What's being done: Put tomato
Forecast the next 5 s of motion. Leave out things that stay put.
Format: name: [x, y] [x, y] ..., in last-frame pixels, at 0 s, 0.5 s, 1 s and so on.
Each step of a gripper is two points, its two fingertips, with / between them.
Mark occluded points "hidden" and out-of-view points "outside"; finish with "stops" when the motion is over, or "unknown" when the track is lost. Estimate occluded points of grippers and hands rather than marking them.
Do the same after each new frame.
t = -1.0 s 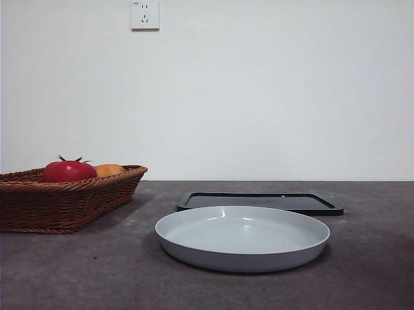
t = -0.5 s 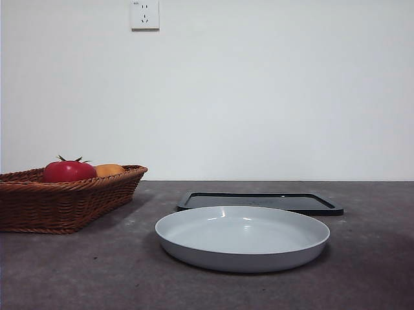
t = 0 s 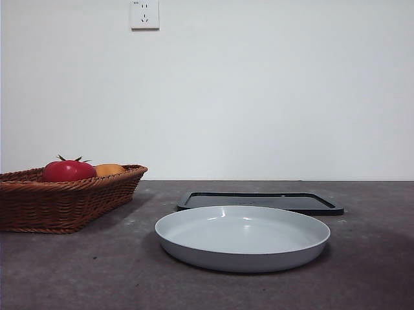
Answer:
left gripper: outside outside outside outside outside [38, 6]/[44, 5] [32, 17]/[38, 14] [30, 35]/[36, 31] [25, 107]/[63, 100] [41, 159]/[96, 153] [44, 172]/[100, 172]
right gripper: outside outside outside outside outside [358, 1]/[364, 5] [369, 14]/[375, 17] [384, 30]/[390, 34] [394, 36]/[400, 40] [399, 38]/[405, 43] [402, 39]/[409, 44]

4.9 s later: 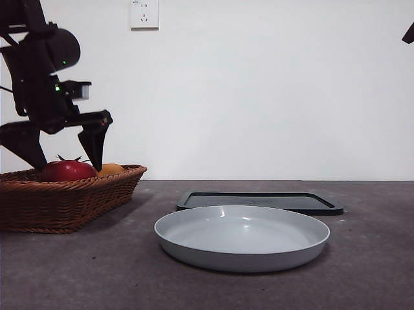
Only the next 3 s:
red tomato: [69, 183] [69, 183] [67, 174] [135, 108] [228, 133] [239, 184] [236, 208]
left gripper: [44, 172]/[100, 171] [47, 177]/[102, 176] [44, 170]/[98, 175] [112, 110]/[170, 112] [200, 136]/[269, 137] [210, 180]/[279, 192] [208, 201]/[276, 219]
right gripper: [402, 39]/[409, 44] [402, 39]/[409, 44] [402, 39]/[409, 44] [361, 13]/[367, 17] [353, 10]/[359, 13] stops

